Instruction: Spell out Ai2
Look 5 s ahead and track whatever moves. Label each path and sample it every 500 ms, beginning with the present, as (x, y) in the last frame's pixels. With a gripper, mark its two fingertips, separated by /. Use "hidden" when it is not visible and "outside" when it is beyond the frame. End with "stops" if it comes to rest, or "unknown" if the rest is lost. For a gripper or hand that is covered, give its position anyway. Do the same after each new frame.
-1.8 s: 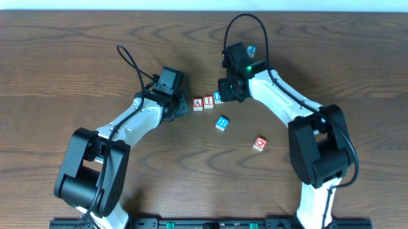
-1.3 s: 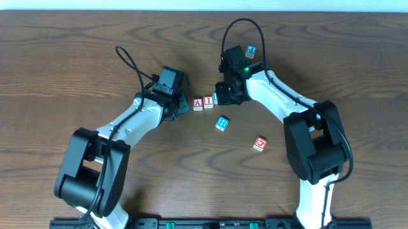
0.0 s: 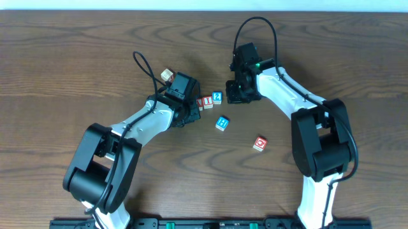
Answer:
robot's left gripper: (197, 111)/(197, 111) (202, 109)/(203, 109) (203, 107)/(204, 107) (205, 105)/(205, 105) (205, 105)/(205, 105) (202, 104)/(203, 103) (203, 104)/(204, 104) (203, 104)/(204, 104) (203, 104)/(204, 104) (203, 104)/(204, 104) (203, 108)/(203, 108)
robot's right gripper: (234, 99)/(234, 99) (234, 99)/(234, 99) (234, 99)/(234, 99) (234, 99)/(234, 99) (231, 90)/(231, 90) (219, 84)/(219, 84) (217, 89)/(217, 89) (217, 91)/(217, 91) (218, 93)/(218, 93) (215, 94)/(215, 94) (216, 90)/(216, 90)

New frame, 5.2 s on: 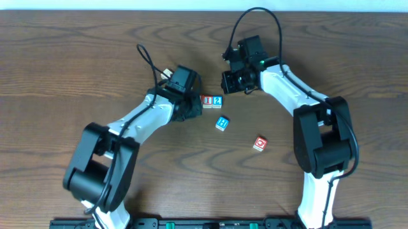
robot's left gripper: (200, 106)/(200, 106) (190, 89)/(191, 89) (194, 90)/(195, 90) (198, 93)/(198, 93) (190, 94)/(190, 94) (142, 59)/(146, 59) (75, 167)/(119, 172) (77, 175)/(120, 177) (75, 176)/(117, 176) (81, 155)/(120, 152) (110, 147)/(142, 148)
robot's right gripper: (222, 86)/(222, 86) (225, 87)/(225, 87) (236, 87)/(236, 87) (240, 87)/(240, 87) (245, 83)/(245, 83) (282, 56)/(306, 52) (308, 177)/(354, 162) (302, 193)/(344, 180) stops

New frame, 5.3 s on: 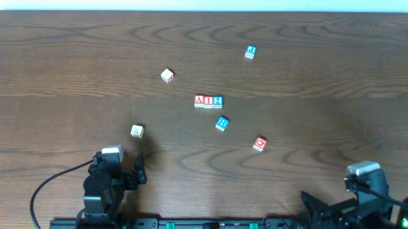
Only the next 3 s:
robot's right gripper: (302, 193)/(344, 180) (302, 193)/(344, 180) (306, 161)/(352, 144) (280, 167)/(313, 151) (273, 172)/(303, 157) stops

